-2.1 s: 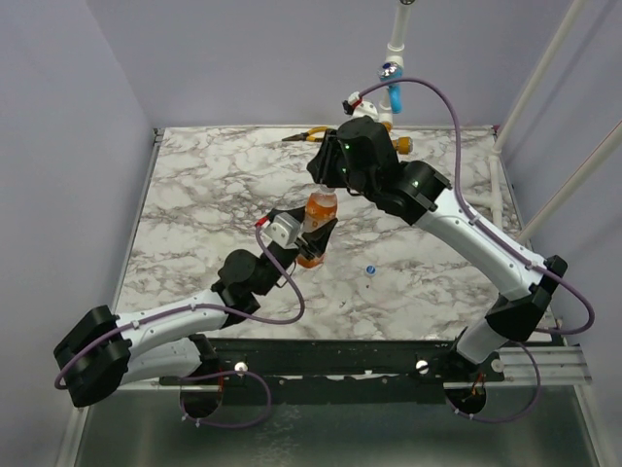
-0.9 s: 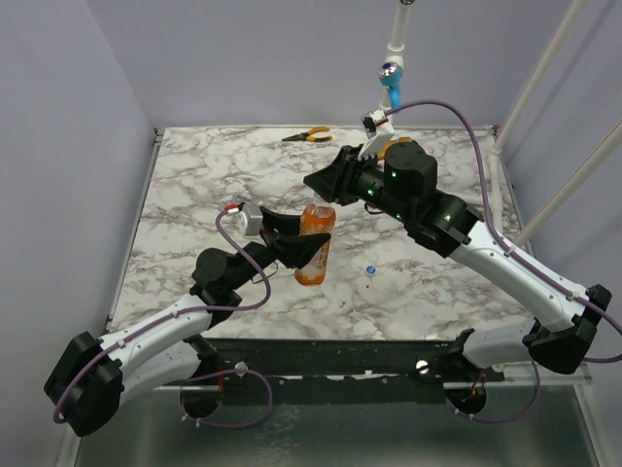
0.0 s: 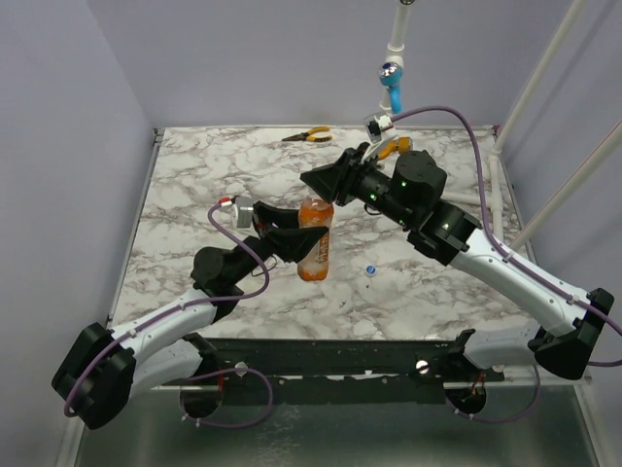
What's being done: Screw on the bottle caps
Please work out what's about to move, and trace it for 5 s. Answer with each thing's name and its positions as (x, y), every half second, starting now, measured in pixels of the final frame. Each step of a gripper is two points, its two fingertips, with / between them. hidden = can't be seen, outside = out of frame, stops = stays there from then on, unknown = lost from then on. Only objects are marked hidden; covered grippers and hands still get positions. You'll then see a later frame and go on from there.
robot's right gripper: (304, 174)/(311, 171) (301, 175)/(311, 170) (301, 176)/(312, 170) (299, 177)/(313, 169) (298, 179)/(314, 170) (295, 176)/(312, 168) (295, 174)/(316, 166) (298, 172)/(325, 162) (301, 186)/(323, 171) (303, 188)/(321, 175) (304, 188)/(320, 177)

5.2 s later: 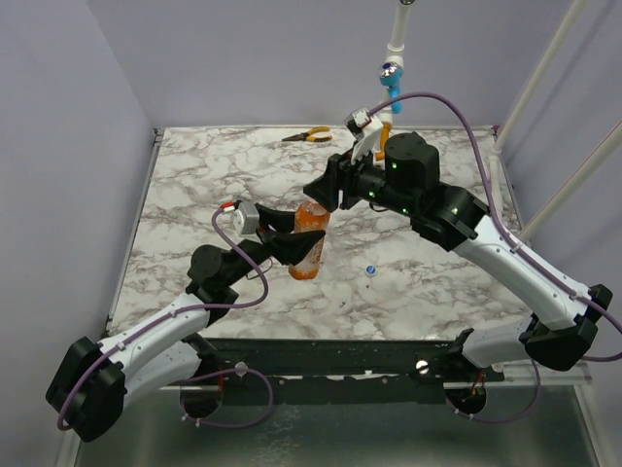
orange drink bottle with white cap: (309, 237) (308, 238) (306, 242) (306, 242) (305, 243) (306, 243) (308, 242) (311, 239) (314, 236) (316, 230) (318, 225)
robot's left gripper: (313, 213)/(323, 228) (312, 214)/(322, 229) (313, 220)/(322, 236) (311, 219)/(320, 236) (311, 221)/(319, 238) (312, 221)/(320, 238) (314, 219)/(322, 236) (316, 218)/(324, 232) (320, 212)/(329, 225) (321, 206)/(331, 219) (327, 202)/(339, 217)
robot's right gripper: (305, 188)/(319, 178) (307, 186)/(316, 180) (319, 182)/(325, 178) (316, 184)/(321, 180) (317, 181)/(321, 178) (315, 185)/(319, 183) (315, 187)/(319, 185) (317, 188)/(321, 185) (321, 181)/(326, 178) (322, 175)/(329, 173) (321, 174)/(328, 174)

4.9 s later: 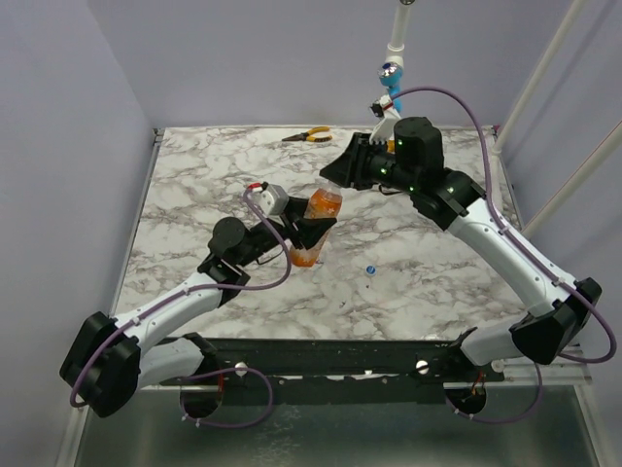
orange drink bottle with white cap: (317, 226) (322, 223) (322, 225) (322, 223) (322, 216) (320, 218) (319, 219) (318, 214) (316, 209) (314, 204) (312, 200)
robot's left gripper: (323, 202)/(335, 216) (331, 203)/(345, 218) (329, 199)/(344, 214) (325, 206)/(339, 220) (327, 192)/(338, 204) (324, 189)/(333, 201) (322, 194)/(328, 206) (319, 188)/(328, 199) (317, 182)/(329, 192) (315, 177)/(328, 188) (312, 176)/(326, 189)
robot's right gripper: (322, 173)/(330, 172) (325, 175)/(333, 175) (323, 172)/(331, 173) (330, 148)/(338, 148) (320, 145)/(327, 142) (315, 151)/(320, 146) (312, 158)/(316, 153) (310, 153)/(315, 148) (308, 147)/(316, 143) (300, 155)/(313, 148) (292, 165)/(316, 152)

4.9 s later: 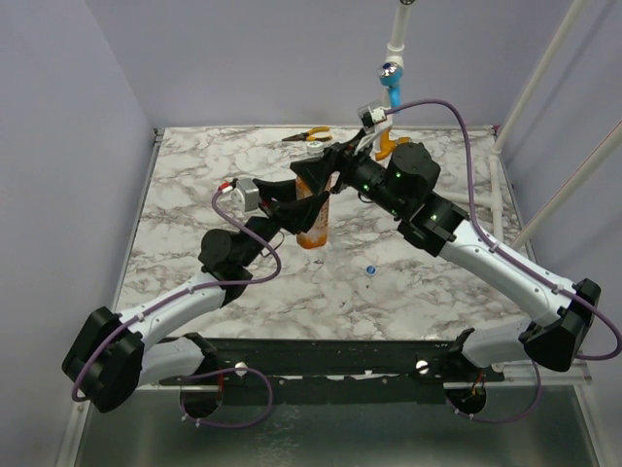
orange drink bottle with white cap: (313, 199) (310, 202) (308, 204) (310, 211) (312, 219) (313, 221) stops
robot's left gripper: (313, 176)/(326, 189) (311, 176)/(325, 189) (309, 182)/(323, 196) (308, 190)/(322, 206) (316, 198)/(327, 215) stops
robot's right gripper: (293, 163)/(315, 151) (298, 170)/(325, 155) (328, 161)/(353, 145) (326, 156)/(335, 138) (322, 160)/(328, 147) (316, 168)/(323, 154) (316, 169)/(323, 158) (314, 173)/(320, 162) (314, 174)/(319, 165) stops

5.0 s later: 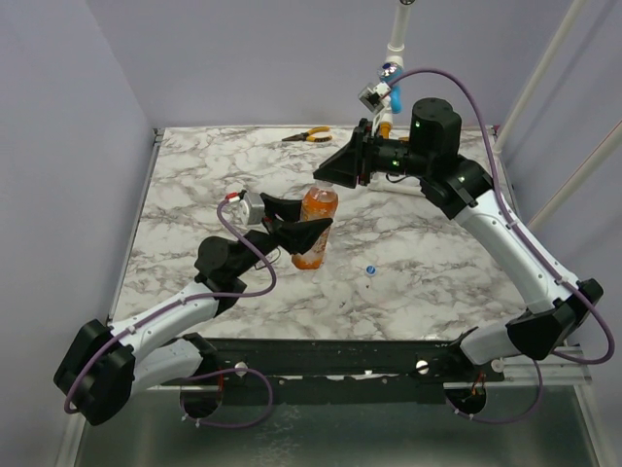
orange drink bottle with white cap: (315, 224) (317, 223) (317, 216) (317, 209) (317, 203) (317, 197) (317, 193) (318, 189) (319, 189) (321, 189) (317, 192)
robot's left gripper: (319, 200)/(330, 216) (321, 201)/(330, 215) (321, 196)/(332, 210) (318, 186)/(332, 199) (316, 179)/(332, 189) (316, 175)/(334, 184) (316, 168)/(335, 176) (316, 166)/(335, 173) (318, 166)/(338, 173) (320, 164)/(340, 172) (318, 169)/(337, 178)
robot's right gripper: (315, 173)/(319, 168) (314, 172)/(318, 166) (314, 168)/(318, 162) (309, 156)/(317, 152) (308, 146)/(318, 143) (311, 141)/(322, 139) (314, 134)/(325, 133) (314, 131)/(327, 131) (303, 135)/(330, 134) (294, 141)/(335, 139) (307, 137)/(349, 136)

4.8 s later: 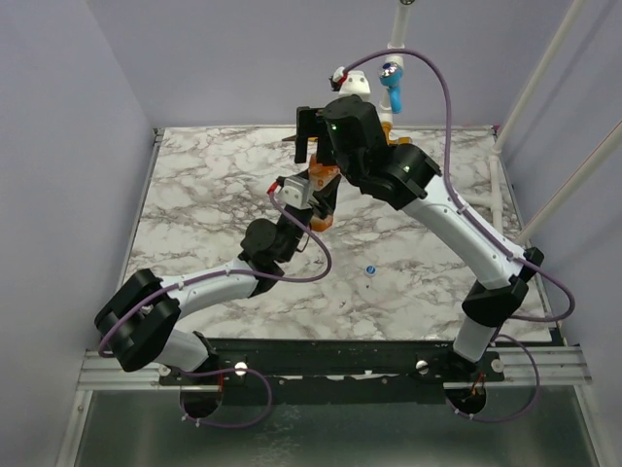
orange drink bottle with white cap: (323, 190) (309, 194) (297, 196) (289, 194) (286, 192) (283, 188) (276, 181) (271, 174) (269, 173) (287, 197) (307, 222)
robot's left gripper: (320, 165)/(339, 173) (309, 176)/(327, 183) (292, 175)/(311, 181) (283, 172)/(302, 178) (283, 173)/(302, 180) (280, 168)/(299, 175) (270, 161)/(290, 166) (265, 151)/(284, 157) (264, 152)/(283, 158) (272, 162)/(290, 171) (310, 195)/(321, 209)
robot's right gripper: (298, 139)/(340, 137) (340, 135)/(380, 138) (391, 161)/(425, 172) (434, 160)/(451, 178) (415, 129)/(430, 141) (387, 140)/(404, 146) (374, 138)/(391, 140) (373, 140)/(386, 139) (383, 143)/(390, 143) (412, 153)/(420, 154) (430, 165)/(438, 169)

